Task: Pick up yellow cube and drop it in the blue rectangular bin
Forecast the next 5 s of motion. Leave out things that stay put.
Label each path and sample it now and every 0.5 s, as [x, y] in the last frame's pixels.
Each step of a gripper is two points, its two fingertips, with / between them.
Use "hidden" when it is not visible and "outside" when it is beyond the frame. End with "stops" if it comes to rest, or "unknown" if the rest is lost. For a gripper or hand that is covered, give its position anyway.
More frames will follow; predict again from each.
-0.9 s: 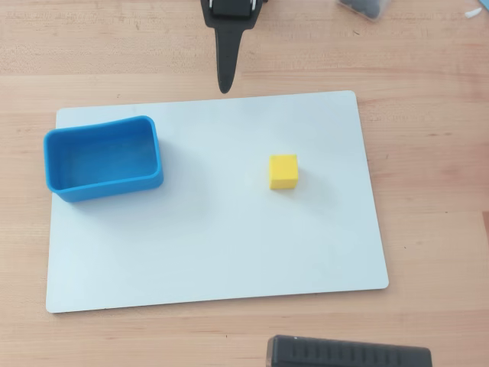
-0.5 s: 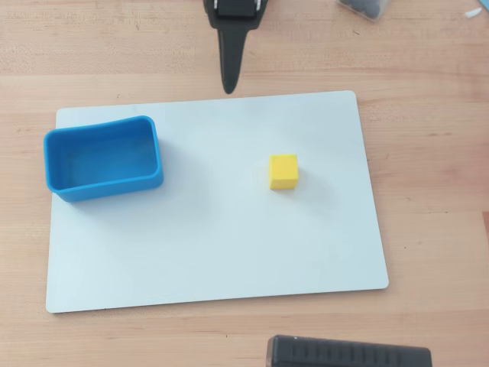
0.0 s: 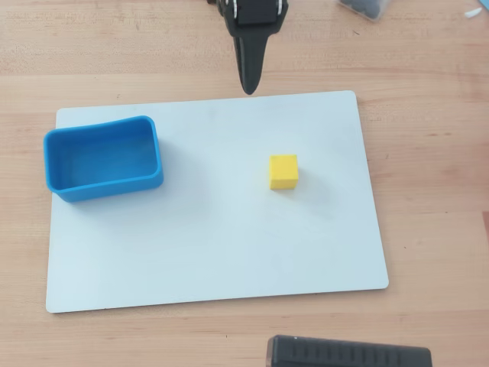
yellow cube: [283, 171] [283, 171] [283, 171] [283, 171] [283, 171] [283, 172] [283, 172] [275, 164] [258, 142] [125, 119] [80, 126]
gripper: [251, 97]/[251, 97] [279, 134]/[279, 134] [289, 164]/[289, 164] [297, 157]/[296, 136] [286, 159]/[286, 129] [282, 162]/[282, 132] [282, 172]/[282, 150] [275, 169]/[275, 153] [257, 150]/[260, 134] [117, 128]/[128, 115] [72, 135]/[86, 124]

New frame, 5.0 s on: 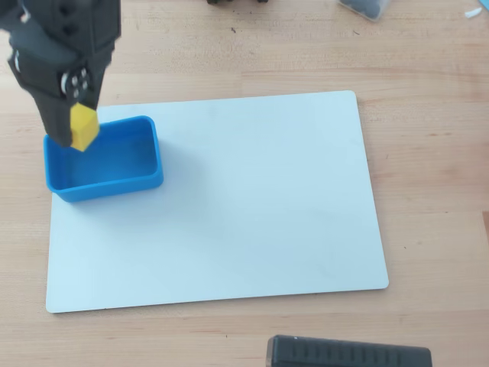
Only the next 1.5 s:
yellow cube: [80, 126] [96, 140] [84, 168] [84, 168]
gripper: [72, 135]/[86, 124] [89, 147]/[102, 134] [132, 151]/[142, 135] [230, 109]/[230, 109]

